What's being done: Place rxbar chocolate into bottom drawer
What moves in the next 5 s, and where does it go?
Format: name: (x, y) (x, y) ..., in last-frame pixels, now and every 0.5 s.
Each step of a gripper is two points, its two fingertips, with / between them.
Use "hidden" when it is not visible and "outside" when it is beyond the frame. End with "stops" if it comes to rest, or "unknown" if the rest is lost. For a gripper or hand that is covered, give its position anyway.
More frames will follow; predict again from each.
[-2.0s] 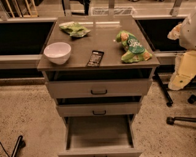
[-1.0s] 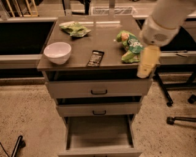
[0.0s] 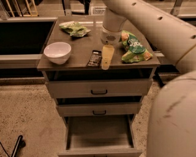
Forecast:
black rxbar chocolate bar: (95, 59) (95, 59) (95, 59) (95, 59) (96, 59) (96, 59) (99, 60) (102, 66) (105, 74) (108, 85) (116, 100)
robot gripper with yellow fingers: (105, 69)/(107, 36) (98, 71)/(101, 40) (96, 72)/(99, 42) (95, 71)/(98, 44) (95, 70)/(97, 48) (95, 68)/(97, 52) (99, 69)/(99, 54) (101, 77)/(99, 58) (104, 84)/(102, 64) (105, 95)/(104, 75) (110, 109)/(112, 90)

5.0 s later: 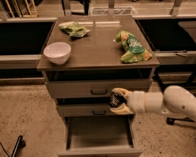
black rxbar chocolate bar: (116, 100) (122, 106) (121, 108) (120, 111) (119, 115) (117, 119) (113, 124) (112, 130) (110, 132) (108, 134) (108, 135)
robot gripper with yellow fingers: (110, 109)/(112, 90) (117, 115)/(120, 97) (116, 116)/(119, 99) (115, 119)/(117, 103) (114, 122)/(116, 106) (112, 126)/(114, 111) (109, 131)/(111, 117) (109, 136)/(109, 123) (107, 139)/(107, 125) (105, 140)/(106, 126) (104, 143)/(105, 124)

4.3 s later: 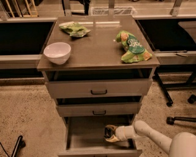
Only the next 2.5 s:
robot gripper with yellow fingers: (106, 140)/(106, 126) (105, 142)/(106, 124) (104, 144)/(105, 123) (104, 146)/(106, 120) (108, 148)/(111, 120) (112, 149)/(114, 121)

